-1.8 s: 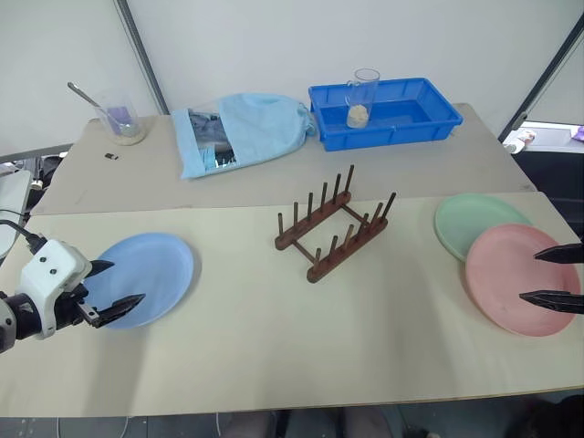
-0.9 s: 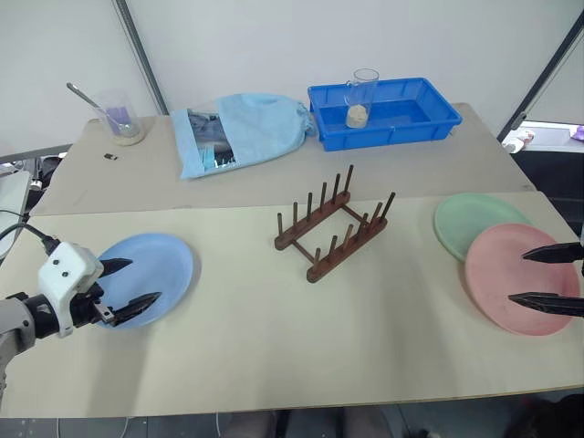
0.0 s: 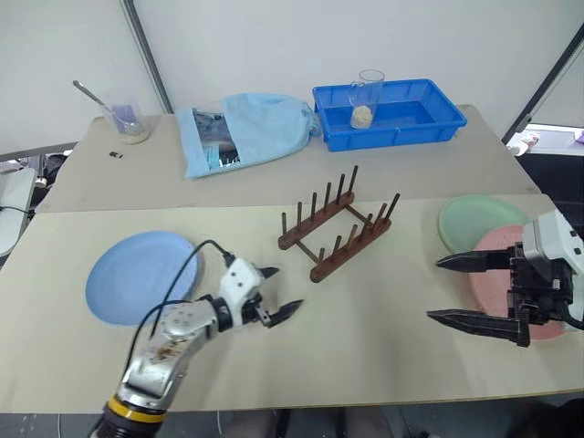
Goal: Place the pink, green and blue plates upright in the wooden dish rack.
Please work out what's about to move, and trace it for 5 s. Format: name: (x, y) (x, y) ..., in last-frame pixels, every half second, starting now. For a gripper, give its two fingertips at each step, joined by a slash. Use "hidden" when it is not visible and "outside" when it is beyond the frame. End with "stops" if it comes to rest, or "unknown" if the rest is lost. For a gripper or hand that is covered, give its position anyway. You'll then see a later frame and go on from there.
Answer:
wooden dish rack: (339, 231) (348, 232) (370, 250) (393, 267) (401, 269) (400, 268) (397, 265) (391, 248) (382, 233) (376, 228) (375, 227)
pink plate: (527, 282) (538, 291) (539, 291) (540, 291) (536, 286) (532, 283) (530, 282) (527, 281) (529, 282) (525, 278) (524, 277)
green plate: (489, 233) (500, 240) (501, 240) (503, 239) (497, 237) (493, 235) (491, 233) (489, 232) (490, 232) (487, 229) (486, 229)
blue plate: (142, 277) (154, 271) (153, 271) (153, 272) (148, 274) (145, 276) (143, 277) (143, 277) (144, 277) (138, 279) (138, 278)
left gripper: (279, 269)/(304, 300) (313, 258)/(339, 281) (326, 270)/(339, 290) (339, 281)/(339, 298) (335, 292)/(334, 306) (318, 307)/(317, 318) (345, 303)/(346, 307) (347, 274)/(349, 278) (347, 265)/(349, 268) (325, 246)/(330, 270) (277, 230)/(285, 270)
right gripper: (435, 264)/(426, 313) (411, 268)/(401, 317) (437, 290)/(423, 338) (463, 311)/(445, 359) (467, 317)/(451, 358) (464, 317)/(450, 347) (441, 299)/(436, 308) (428, 273)/(426, 278) (423, 251)/(421, 256) (444, 204)/(433, 216) (496, 226)/(465, 255)

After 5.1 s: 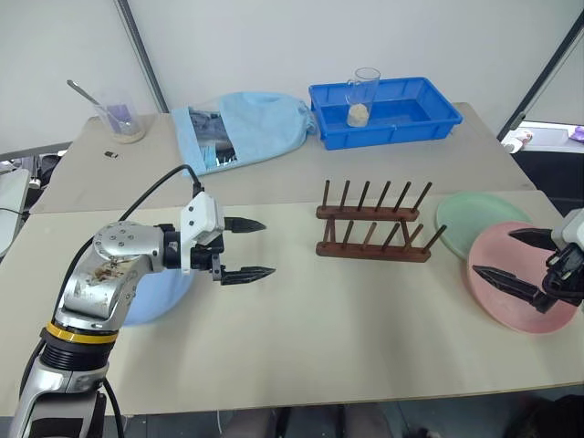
pink plate: (524, 277) (523, 277) (526, 277) (537, 283) (526, 120) (467, 137) (451, 166) (440, 179) (438, 192) (430, 192) (432, 193)
left gripper: (266, 227)/(276, 270) (285, 236)/(287, 287) (300, 242)/(296, 300) (300, 240)/(296, 296) (302, 224)/(298, 280) (301, 220)/(298, 276) (305, 220)/(301, 276) (308, 217)/(307, 275) (305, 232)/(302, 286) (317, 241)/(313, 297) (327, 240)/(322, 298)
right gripper: (508, 234)/(473, 266) (494, 264)/(466, 281) (485, 286)/(467, 290) (497, 282)/(488, 286) (513, 137)/(503, 141) (486, 126)/(478, 129) (468, 149)/(461, 151) (455, 156)/(448, 158) (509, 146)/(494, 153) (495, 226)/(466, 251) (474, 243)/(455, 260)

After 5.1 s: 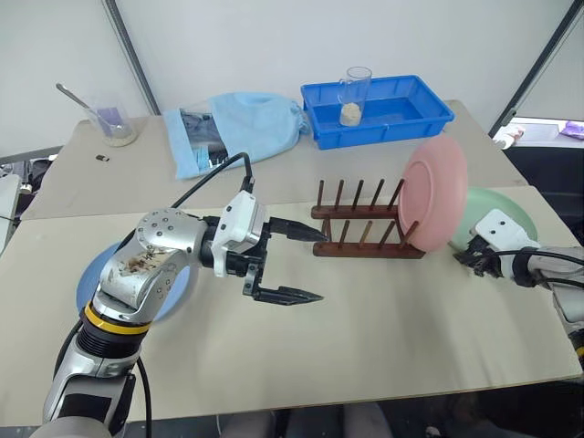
green plate: (486, 225) (522, 208) (466, 32) (395, 116) (394, 155) (390, 182) (380, 190) (382, 192) (390, 194) (391, 194) (386, 193)
blue plate: (133, 283) (134, 283) (133, 284) (133, 285) (132, 285) (131, 285) (125, 290) (128, 287) (135, 281) (166, 269) (217, 158)
left gripper: (328, 239)/(324, 297) (322, 234)/(320, 290) (287, 213)/(294, 260) (284, 216)/(292, 264) (294, 216)/(300, 266) (299, 214)/(306, 264) (252, 202)/(273, 240) (169, 232)/(189, 253) (116, 297)/(113, 312) (120, 283)/(120, 290) (170, 170)/(171, 177)
right gripper: (470, 243)/(454, 255) (507, 226)/(499, 232) (464, 42)/(454, 45) (404, 122)/(396, 123) (404, 152)/(397, 154) (401, 161)/(393, 163) (411, 138)/(385, 177) (360, 167)/(351, 222) (324, 192)/(329, 245) (322, 196)/(327, 253) (305, 171)/(307, 223)

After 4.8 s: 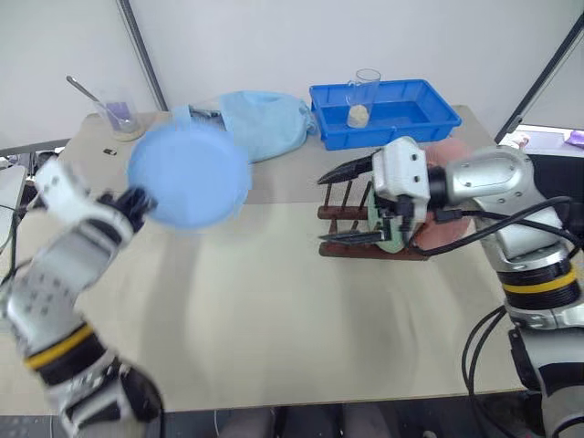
wooden dish rack: (374, 227) (358, 223) (358, 223) (349, 222) (349, 222) (352, 222) (355, 222) stops
pink plate: (443, 196) (424, 189) (424, 189) (412, 185) (413, 186) (415, 187) (421, 188) stops
green plate: (393, 195) (376, 190) (376, 190) (365, 187) (366, 188) (369, 189) (373, 190) (386, 191) (395, 192) stops
blue plate: (190, 175) (257, 133) (256, 129) (263, 116) (262, 36) (311, 84) (322, 132) (329, 160) (332, 181) (330, 190) (330, 190)
left gripper: (144, 191)/(146, 197) (208, 140)/(209, 146) (205, 129)/(206, 135) (192, 113)/(190, 121) (165, 172)/(191, 193) (209, 207)/(225, 240) (223, 214)/(235, 251) (234, 218)/(244, 257) (238, 218)/(248, 258) (241, 221)/(250, 261) (244, 224)/(252, 265)
right gripper: (317, 183)/(318, 237) (288, 153)/(289, 203) (286, 176)/(284, 181) (284, 169)/(283, 173) (286, 108)/(274, 119) (325, 131)/(318, 135) (331, 161)/(325, 164) (336, 175)/(330, 178) (358, 158)/(339, 167) (407, 159)/(389, 175) (431, 189)/(426, 198)

